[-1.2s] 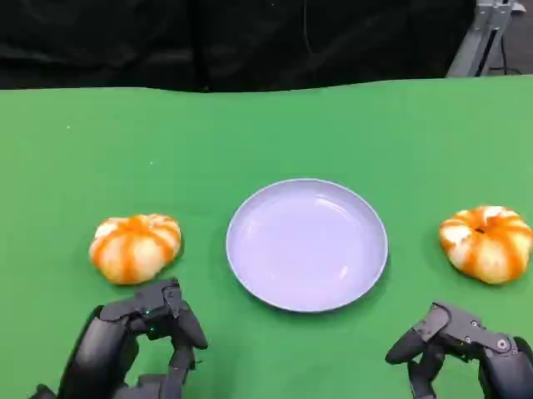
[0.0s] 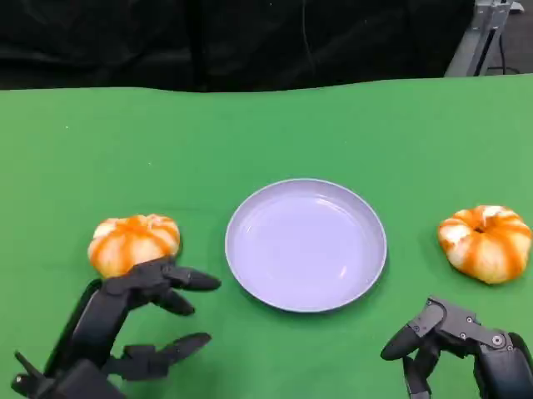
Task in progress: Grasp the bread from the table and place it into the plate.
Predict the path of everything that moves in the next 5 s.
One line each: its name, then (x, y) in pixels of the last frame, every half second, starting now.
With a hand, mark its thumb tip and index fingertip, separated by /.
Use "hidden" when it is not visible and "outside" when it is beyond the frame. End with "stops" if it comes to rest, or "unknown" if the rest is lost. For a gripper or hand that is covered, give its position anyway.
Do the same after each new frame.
ring-shaped bread with orange stripes: (135, 248) (135, 248) (135, 248) (135, 247) (152, 234) (187, 220) (244, 215) (290, 236) (296, 256) (291, 262) (291, 262)
left robot hand: (210, 337)/(220, 284) (172, 315)/(192, 223) (157, 285)/(169, 221) (147, 270)/(158, 224) (169, 255)/(184, 219) (205, 239)/(224, 208) (260, 237)/(282, 206) (289, 256)/(324, 204) (295, 269)/(331, 182) (280, 270)/(302, 185) (219, 295)/(247, 264)

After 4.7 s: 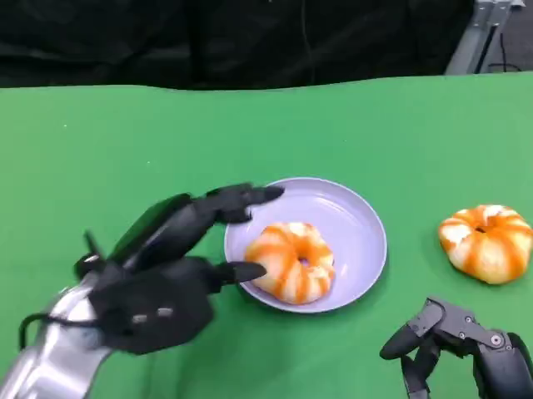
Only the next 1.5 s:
left robot hand: (266, 270)/(284, 190) (188, 311)/(222, 313) (188, 331)/(212, 333) (188, 343)/(207, 346)
right robot hand: (406, 357)/(380, 356) (407, 357)/(381, 355) (412, 361)/(387, 359) (416, 363)/(391, 361)

